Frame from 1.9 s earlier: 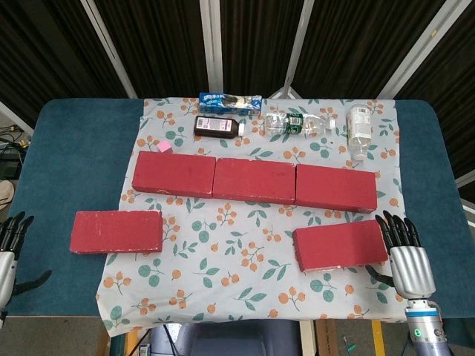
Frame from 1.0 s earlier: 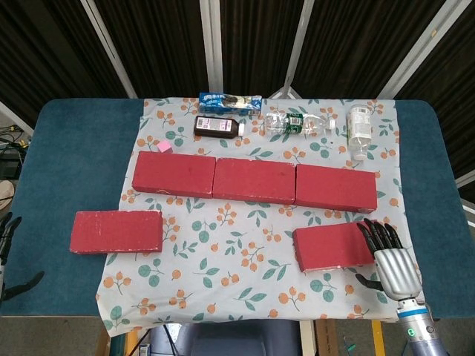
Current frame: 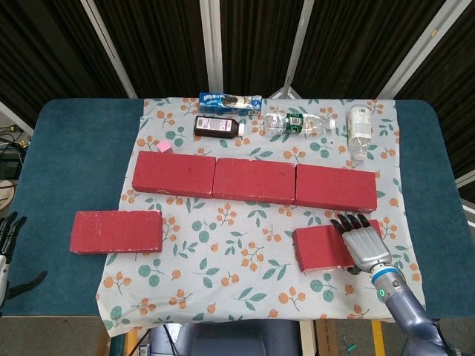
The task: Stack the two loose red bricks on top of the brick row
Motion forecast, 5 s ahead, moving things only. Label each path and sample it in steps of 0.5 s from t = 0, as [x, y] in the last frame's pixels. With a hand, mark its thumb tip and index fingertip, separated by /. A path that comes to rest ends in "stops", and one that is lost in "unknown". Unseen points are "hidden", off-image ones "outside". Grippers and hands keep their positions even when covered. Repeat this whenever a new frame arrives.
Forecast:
red brick: [340, 245] [340, 245] [340, 245] [339, 244] [342, 243] [346, 230] [328, 205] [308, 180] [306, 177] stops
right robot hand: [348, 269]/[331, 220] [346, 270]/[330, 221] [344, 269]/[329, 221] [343, 268]/[327, 220] [345, 266]/[330, 219] [349, 254]/[334, 205] [330, 229]/[317, 178] [304, 201]/[302, 153] [301, 198]/[300, 151] stops

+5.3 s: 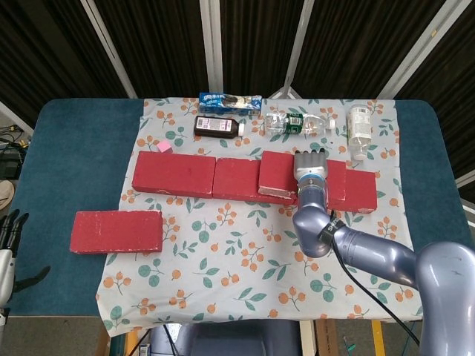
left robot hand: [50, 267]/[28, 214] [50, 267]/[28, 214] [50, 267]/[28, 214] [49, 267]/[28, 214] [49, 267]/[27, 214] [48, 267]/[26, 214] [48, 267]/[26, 214] [49, 265]/[22, 212] [55, 268]/[29, 215] [60, 270]/[43, 216] [71, 267]/[68, 211]
right robot hand: [298, 198]/[296, 152] [298, 199]/[296, 154] [297, 199]/[296, 153] [296, 198]/[295, 152] [294, 197]/[294, 152] [290, 196]/[290, 150] [284, 193]/[284, 145] [295, 204]/[289, 149] [331, 253]/[329, 199] [357, 271]/[363, 221] [366, 268]/[375, 218]

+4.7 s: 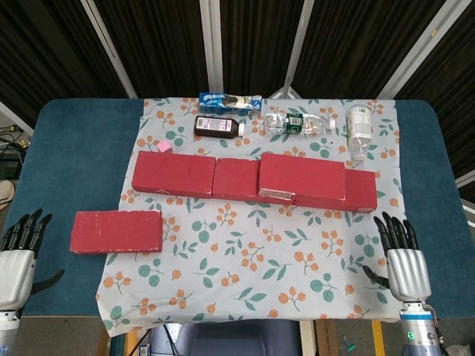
red brick: [117, 231] [117, 231] [117, 231] [117, 231] [117, 231] [117, 231] [117, 231] [118, 231] [120, 227] [127, 210] [148, 178]
left robot hand: [63, 271]/[51, 215] [77, 265]/[79, 209] [91, 259]/[101, 204] [101, 256]/[111, 203] [107, 256]/[116, 206] [111, 255]/[120, 206] [110, 254]/[119, 206] [111, 253]/[120, 206] [111, 248]/[121, 203] [116, 233]/[129, 186] [135, 200]/[152, 154]
right robot hand: [364, 267]/[374, 217] [367, 268]/[376, 218] [367, 269]/[375, 219] [363, 270]/[370, 220] [361, 270]/[368, 220] [361, 270]/[368, 220] [361, 269]/[368, 219] [362, 268]/[370, 219] [362, 268]/[370, 219] [365, 266]/[375, 217] [374, 262]/[386, 214]

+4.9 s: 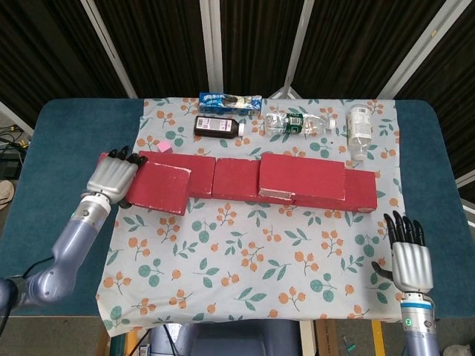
red brick: [142, 183] [171, 159] [188, 162] [199, 166] [208, 168] [210, 168] [212, 168] [215, 169] [216, 169] stops
left robot hand: [129, 205]/[146, 159] [158, 177]/[174, 133] [177, 180]/[191, 137] [188, 182]/[202, 140] [197, 185]/[212, 143] [200, 186]/[215, 143] [202, 186]/[216, 142] [206, 186]/[219, 143] [207, 187]/[220, 143] stops
right robot hand: [373, 263]/[384, 214] [379, 260]/[393, 213] [379, 260]/[393, 213] [382, 260]/[396, 212] [384, 259]/[400, 212] stops

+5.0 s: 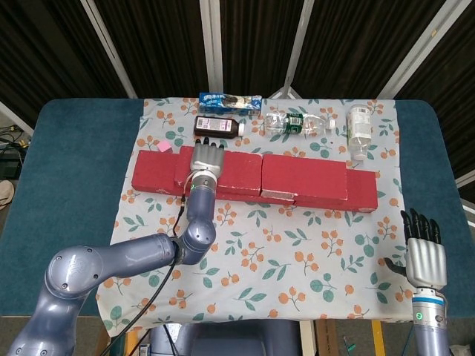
left robot hand: [210, 188]/[223, 145] [210, 189]/[222, 144] [210, 189]/[222, 143] [206, 185]/[218, 138] [186, 174]/[196, 124] [147, 182]/[154, 151] [151, 192]/[161, 159] [162, 196]/[171, 161] [165, 196]/[174, 162] [166, 197]/[175, 162] [168, 197]/[177, 164]

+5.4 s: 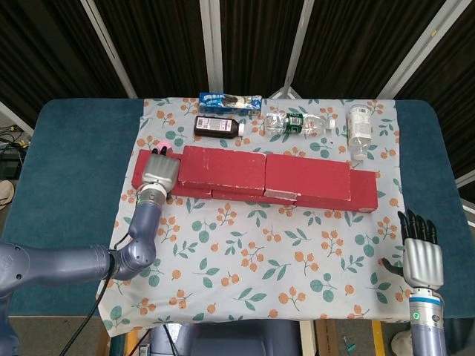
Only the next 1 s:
left robot hand: [170, 198]/[179, 165] [159, 196]/[167, 162] [127, 209]/[129, 162]
right robot hand: [383, 260]/[399, 212] [381, 260]/[397, 212] [376, 262]/[389, 214]

